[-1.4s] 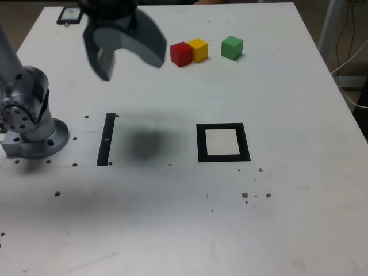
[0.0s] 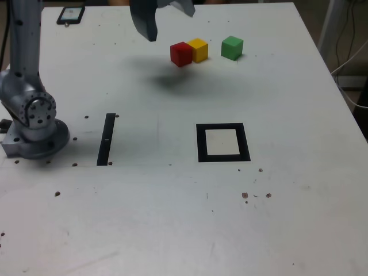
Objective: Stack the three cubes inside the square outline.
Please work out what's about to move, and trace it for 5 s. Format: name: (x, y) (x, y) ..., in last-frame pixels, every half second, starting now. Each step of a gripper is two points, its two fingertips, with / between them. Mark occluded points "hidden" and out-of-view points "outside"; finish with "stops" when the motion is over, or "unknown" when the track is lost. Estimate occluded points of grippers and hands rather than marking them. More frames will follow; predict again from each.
red cube: (181, 54) (181, 54) (181, 54) (181, 54) (181, 54) (183, 53) hidden hidden hidden hidden (177, 13)
gripper: (188, 30)/(151, 36) (174, 28)/(150, 38) (166, 35)/(152, 45) (181, 52)/(171, 68) (177, 49)/(171, 65) (184, 51)/(179, 66) (187, 52)/(182, 63) (186, 56)/(183, 63) (190, 53)/(186, 60) (188, 45)/(183, 50) (185, 23)/(175, 27)

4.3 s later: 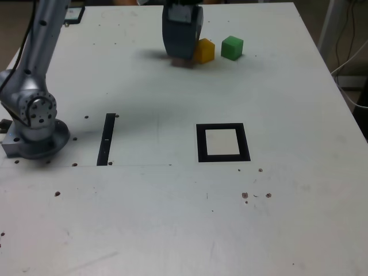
red cube: hidden (177, 13) (177, 25) (181, 55) (198, 74) (210, 99) (215, 127) (220, 133) (225, 133) stops
gripper: (187, 50)/(183, 56) (188, 20)/(182, 25) (185, 36)/(171, 38) (190, 71)/(170, 68) (211, 92)/(191, 87) (224, 114)/(203, 111) (229, 143)/(208, 141) (239, 149)/(212, 146) (256, 146)/(210, 140) (251, 120)/(202, 112) (240, 68)/(193, 61)

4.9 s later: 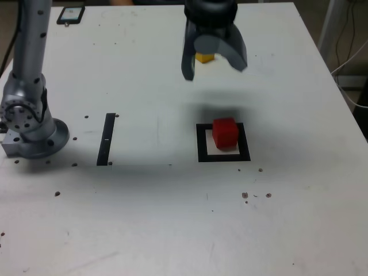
gripper: (241, 80)/(193, 72) (228, 49)/(185, 41) (219, 37)/(180, 31) (221, 53)/(184, 46) (221, 60)/(186, 53) (223, 61)/(188, 55) (221, 63)/(189, 58) (223, 62)/(194, 59) (223, 59)/(197, 58) (221, 59)/(199, 60) (216, 54)/(204, 56)

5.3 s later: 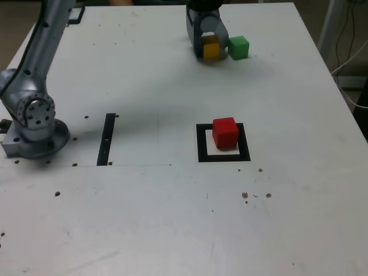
yellow cube: (210, 47) (196, 25) (196, 33) (194, 78) (209, 107) (220, 112) (219, 113) (225, 116) stops
gripper: (211, 53)/(204, 54) (197, 28)/(190, 29) (200, 40)/(190, 41) (197, 85)/(186, 85) (211, 113)/(200, 113) (220, 115)/(209, 116) (222, 115)/(209, 117) (232, 118)/(215, 120) (246, 121)/(209, 123) (259, 112)/(212, 115) (243, 70)/(195, 75)

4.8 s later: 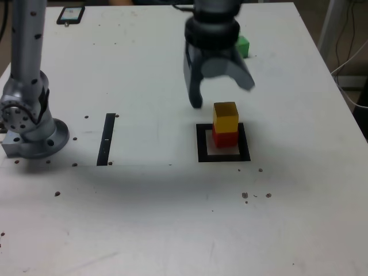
gripper: (248, 100)/(199, 101) (243, 42)/(199, 48) (248, 25)/(209, 29) (255, 41)/(220, 43) (254, 41)/(225, 45) (252, 47)/(228, 50) (243, 49)/(228, 52) (239, 41)/(233, 42) (266, 19)/(228, 24) (264, 36)/(226, 40) (259, 47)/(224, 50)

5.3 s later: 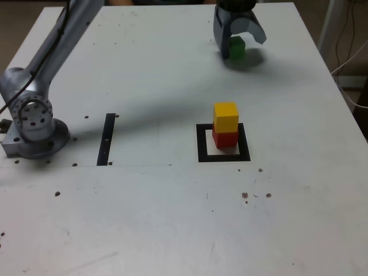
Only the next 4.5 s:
green cube: (235, 48) (240, 47) (242, 47) (244, 39) (240, 29) (218, 29) (206, 76) (214, 85) (223, 94) (228, 100)
gripper: (262, 49)/(229, 52) (254, 50)/(237, 53) (248, 52)/(239, 53) (243, 51)/(238, 52) (244, 27)/(239, 28) (219, 39)/(211, 38) (209, 85)/(200, 84) (229, 101)/(220, 101) (234, 111)/(222, 110) (270, 108)/(215, 105)

